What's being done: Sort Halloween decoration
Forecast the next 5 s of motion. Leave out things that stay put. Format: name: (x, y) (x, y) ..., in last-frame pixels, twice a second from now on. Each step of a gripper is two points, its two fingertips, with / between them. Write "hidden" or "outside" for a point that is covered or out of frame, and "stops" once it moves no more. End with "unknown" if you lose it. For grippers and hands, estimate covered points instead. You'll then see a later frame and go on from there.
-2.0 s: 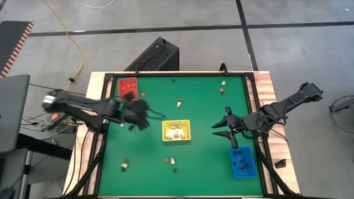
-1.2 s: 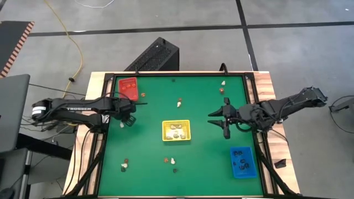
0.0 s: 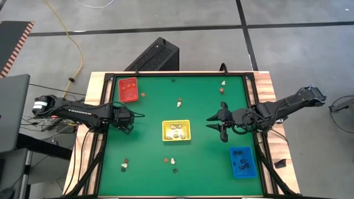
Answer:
white ghost figurine: hidden hidden hidden hidden hidden hidden hidden hidden hidden (169, 134) (176, 131)
robot's left gripper: (119, 124)/(124, 127) (119, 128)/(124, 131) (119, 130)/(122, 132) (118, 134)/(121, 137) (120, 133)/(123, 136) (120, 132)/(122, 135) (120, 131)/(123, 134) (120, 130)/(123, 133) (140, 137)/(141, 139) (172, 134)/(172, 137) (174, 126)/(175, 134)

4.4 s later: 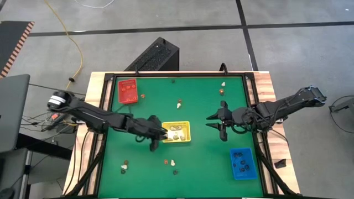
white ghost figurine: (167, 134) (175, 132) stops
robot's left gripper: (168, 135)/(168, 137) (175, 127)/(176, 134) (147, 135)/(148, 143) (134, 162)/(132, 169) (129, 159)/(127, 167) (128, 158)/(127, 165) (128, 158)/(127, 164) (127, 156)/(126, 162) (125, 155)/(124, 161) (121, 154)/(120, 160) (121, 155)/(121, 161)

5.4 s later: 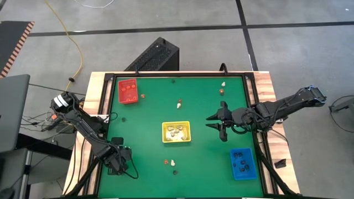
white ghost figurine: (223, 84) (223, 84) (223, 84) (223, 84) (223, 84) (223, 84) (223, 84) hidden hidden hidden (239, 78)
robot's left gripper: (120, 155)/(120, 161) (120, 155)/(119, 161) (119, 157)/(119, 160) (131, 151)/(131, 154) (139, 106)/(140, 108) (127, 90)/(130, 92) (133, 81)/(139, 84) (145, 83)/(149, 87) (146, 88)/(149, 93) stops
robot's right gripper: (206, 125)/(206, 119) (206, 125)/(206, 119) (206, 125)/(206, 119) (205, 125)/(206, 119) (205, 123)/(206, 117) (205, 123)/(206, 117) (199, 117)/(201, 113) (196, 95)/(200, 94) (219, 85)/(222, 84) (219, 82)/(223, 82) (191, 95)/(194, 93)

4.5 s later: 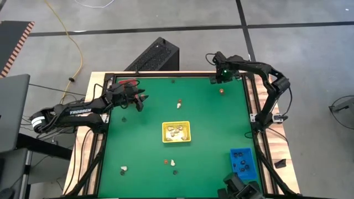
white ghost figurine: (176, 131) (176, 131) (176, 131) (176, 131) (176, 131) (176, 131) (176, 133) (175, 141) (175, 144) stops
white ghost figurine: (179, 106) (179, 106) hidden hidden hidden (183, 121) (183, 121) hidden hidden hidden hidden
yellow basket: (176, 132) (176, 132) (176, 132) (176, 132) (176, 132) (176, 132) (176, 133) (175, 138) stops
robot's right gripper: (219, 83)/(223, 82) (189, 97)/(192, 95) (178, 99)/(182, 98) (177, 100)/(181, 98) (177, 101)/(181, 99) (178, 101)/(181, 100) (175, 112)/(178, 110) (176, 127)/(178, 124) (180, 119)/(183, 116) (181, 115)/(184, 113) (180, 117)/(186, 113)

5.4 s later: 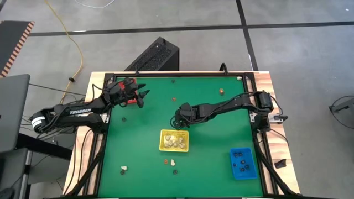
white ghost figurine: hidden hidden hidden hidden (166, 129) (163, 128) (163, 128) (163, 128) (161, 127) (160, 133) (164, 144)
robot's left gripper: (146, 85)/(150, 90) (146, 85)/(150, 90) (146, 85)/(150, 90) (146, 85)/(150, 90) (146, 85)/(150, 90) (152, 99)/(152, 105) (160, 121)/(157, 128) (167, 126)/(163, 132) (164, 129)/(163, 131) (159, 131)/(158, 133) (167, 143)/(165, 146)
robot's right gripper: (179, 121)/(187, 117) (179, 123)/(186, 119) (181, 122)/(185, 119) (173, 120)/(175, 119) (173, 139)/(174, 137) (173, 126)/(174, 124) (175, 125)/(176, 123) (176, 125)/(177, 123) stops

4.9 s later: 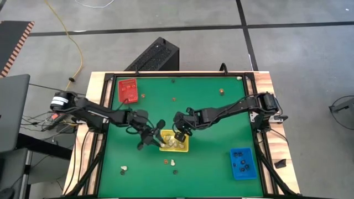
white ghost figurine: (163, 145) (170, 143) stops
small black figurine: hidden hidden hidden hidden hidden hidden hidden (155, 123) (184, 137) (221, 155) (239, 156)
robot's left gripper: (165, 145)/(163, 147) (174, 135)/(171, 140) (163, 126)/(160, 134) (129, 112)/(135, 116) (121, 115)/(127, 118) (123, 118)/(128, 120) (126, 120)/(127, 121) (153, 120)/(154, 122) (185, 136)/(185, 139) (226, 156)/(225, 159) (239, 154)/(238, 157)
robot's right gripper: (177, 127)/(178, 125) (178, 129)/(179, 127) (182, 131)/(182, 128) (181, 125)/(182, 123) (181, 124)/(181, 122) (181, 124)/(181, 122) (181, 124)/(182, 122) (186, 118)/(186, 116) (208, 103)/(210, 101) (218, 105)/(220, 103) (218, 104)/(220, 102)

